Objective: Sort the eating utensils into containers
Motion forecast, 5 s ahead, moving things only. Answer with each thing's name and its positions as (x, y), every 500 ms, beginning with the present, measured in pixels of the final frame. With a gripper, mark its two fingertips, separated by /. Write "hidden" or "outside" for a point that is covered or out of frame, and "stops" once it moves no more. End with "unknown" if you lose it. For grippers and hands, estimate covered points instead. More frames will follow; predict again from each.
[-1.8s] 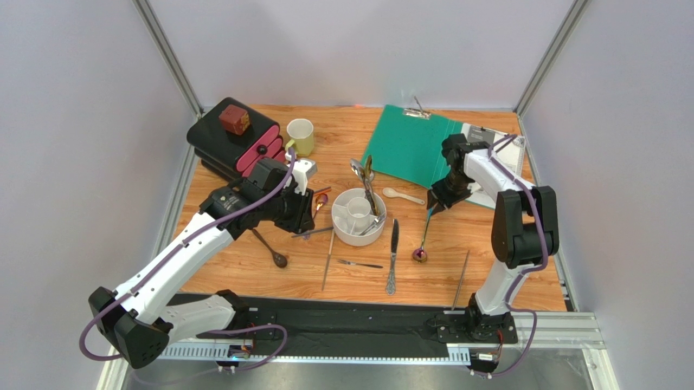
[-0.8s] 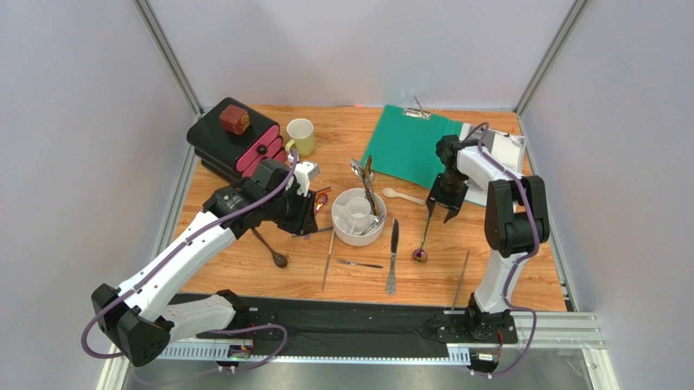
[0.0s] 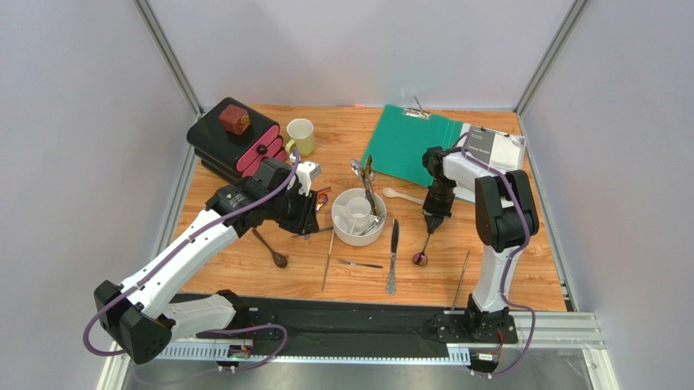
iridescent spoon: (426, 241) (430, 252) (436, 225) (447, 218) (447, 218) (447, 218) (447, 218) (447, 218) (447, 219) (445, 230) (445, 232)
robot's left gripper: (311, 226)/(318, 229) (312, 226)/(319, 229) (310, 227)/(317, 230) (310, 228)/(317, 231) (310, 227)/(317, 231) (320, 216)/(327, 220) (326, 212)/(333, 216) stops
robot's right gripper: (432, 231)/(432, 231) (439, 243)/(439, 243) (446, 222)/(446, 222) (449, 214)/(449, 219) (449, 169)/(459, 173) (460, 211)/(472, 208) (447, 216)/(459, 209) (434, 216)/(445, 209) (432, 218)/(439, 214) (435, 220)/(436, 220) (434, 224)/(441, 220)

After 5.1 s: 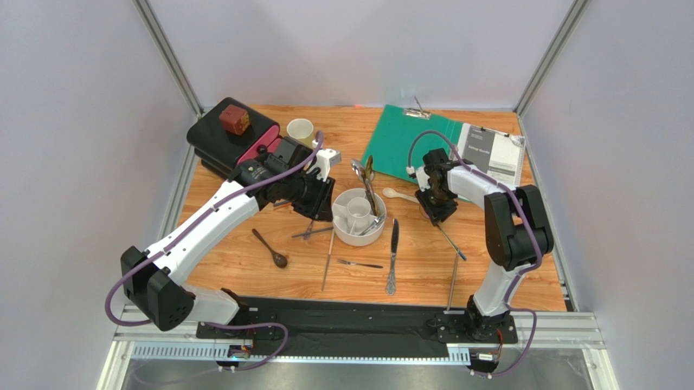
iridescent spoon: (445, 232) (448, 232) (461, 216) (455, 202) (422, 179) (391, 158) (372, 167) (367, 188) (370, 195) (371, 193) (375, 189)
robot's right gripper: (435, 224)/(442, 220) (444, 222)/(445, 222) (458, 204)/(458, 204) (453, 189)/(453, 189) (420, 170)/(420, 170) (387, 145)/(387, 145) (370, 153)/(370, 153) (366, 175)/(366, 175) (371, 182)/(371, 182) (373, 189)/(376, 188) (388, 176)/(398, 175)

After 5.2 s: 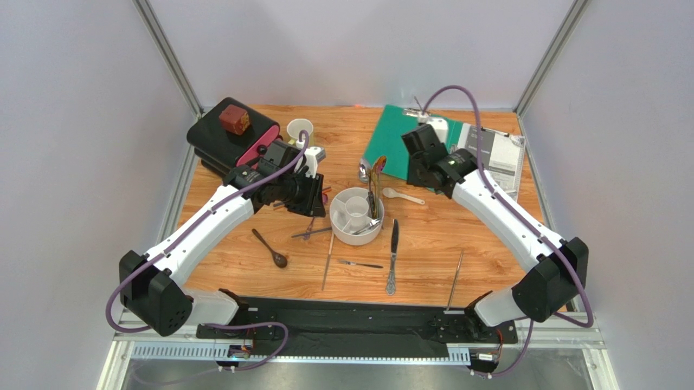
silver chopstick: (454, 281) (454, 281) (454, 281) (451, 281) (445, 279) (436, 261) (420, 230) (402, 211) (372, 187) (345, 184) (336, 194)
robot's left gripper: (318, 212)/(325, 214) (322, 214)/(329, 216) (322, 220)/(328, 221) (321, 220)/(328, 222) (321, 222)/(328, 223) (323, 213)/(330, 215) (320, 212)/(327, 214) (320, 213)/(327, 214) (307, 200)/(315, 199) (306, 204)/(314, 202) (305, 207)/(313, 205)
robot's right gripper: (416, 177)/(426, 178) (442, 257)/(458, 263) (446, 273)/(461, 281) (445, 275)/(459, 283) (442, 286)/(443, 287) (434, 262)/(434, 262) (420, 234)/(420, 234) (404, 216)/(404, 216) (371, 200)/(371, 200) (342, 192)/(342, 192) (337, 205)/(337, 205)

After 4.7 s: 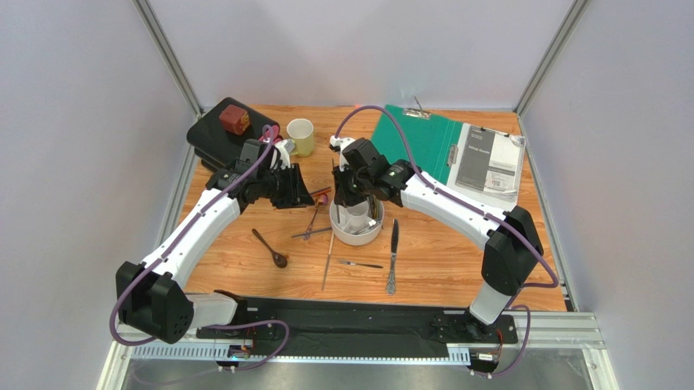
silver chopstick: (336, 191) (336, 197) (341, 203) stops
robot's left gripper: (306, 204)/(314, 203) (305, 206)/(313, 205) (305, 207)/(313, 205) (307, 208)/(315, 207) (299, 208)/(311, 206) (290, 207)/(303, 206) (280, 187)/(294, 189) (285, 185)/(297, 190) (296, 193)/(307, 199) (298, 197)/(304, 200) (300, 203)/(300, 203)
robot's right gripper: (338, 201)/(338, 201) (337, 206)/(337, 206) (341, 221)/(345, 219) (343, 214)/(350, 210) (358, 177)/(369, 174) (393, 179)/(405, 178) (407, 190)/(419, 190) (412, 192)/(424, 194) (413, 194)/(424, 196) (420, 190)/(430, 193) (422, 189)/(432, 192)

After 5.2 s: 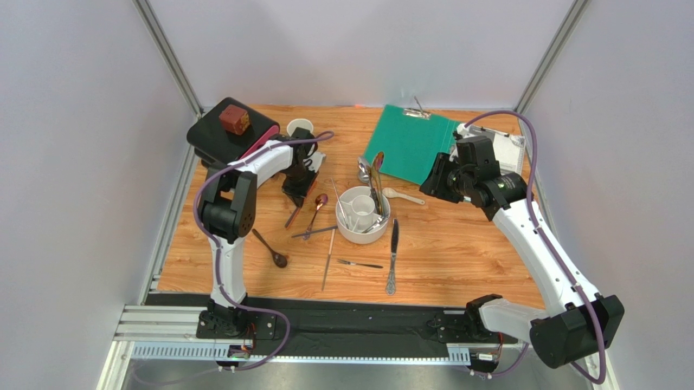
dark grey chopstick: (301, 203) (303, 197) (296, 197) (290, 199) (290, 199) (290, 199) (290, 201) (295, 201) (309, 191) (330, 185) (338, 184)
orange chopstick: (304, 203) (308, 204) (321, 225) stops
robot's left gripper: (301, 206)/(301, 206) (305, 195)/(305, 195) (314, 193)/(320, 193) (293, 176)/(304, 174) (287, 195)/(297, 193) (287, 206)/(296, 204) (291, 212)/(293, 212) (297, 221)/(297, 221) (306, 204)/(306, 204) (344, 196)/(344, 196) (343, 194)/(343, 194)
robot's right gripper: (422, 189)/(432, 192) (415, 190)/(424, 193) (407, 192)/(415, 195) (410, 190)/(418, 193) (412, 191)/(420, 194) (414, 188)/(422, 191) (417, 186)/(425, 189) (416, 186)/(424, 190) (416, 188)/(423, 191) (412, 189)/(420, 192) (412, 204)/(419, 207)

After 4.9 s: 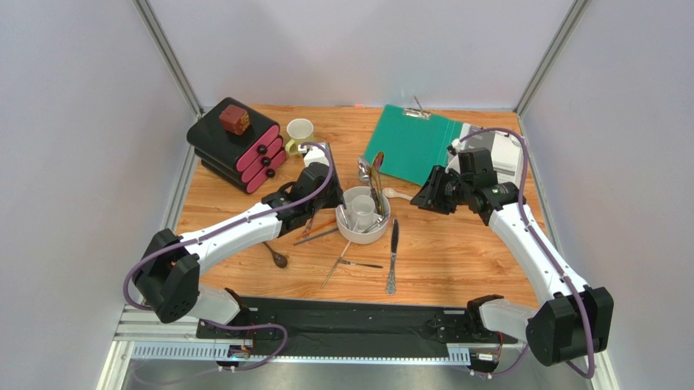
dark grey chopstick: (336, 180) (343, 198) (344, 202) (342, 202) (342, 202) (342, 201) (345, 195) stops
orange chopstick: (321, 225) (321, 225) hidden (321, 225) (321, 225) (321, 225) (319, 221) (319, 220) (317, 217) (312, 213) (304, 207)
robot's left gripper: (341, 191)/(341, 191) (347, 203)/(347, 203) (342, 213)/(349, 212) (316, 196)/(330, 195) (302, 225)/(314, 230) (307, 232)/(318, 238) (306, 227)/(316, 232) (306, 218)/(315, 223) (308, 224)/(314, 226) (306, 223)/(306, 223) (298, 220)/(298, 220)
robot's right gripper: (412, 202)/(419, 205) (414, 208)/(422, 211) (415, 208)/(422, 211) (416, 210)/(424, 213) (419, 213)/(426, 217) (421, 212)/(428, 215) (422, 211)/(429, 215) (420, 208)/(428, 211) (420, 204)/(427, 208) stops

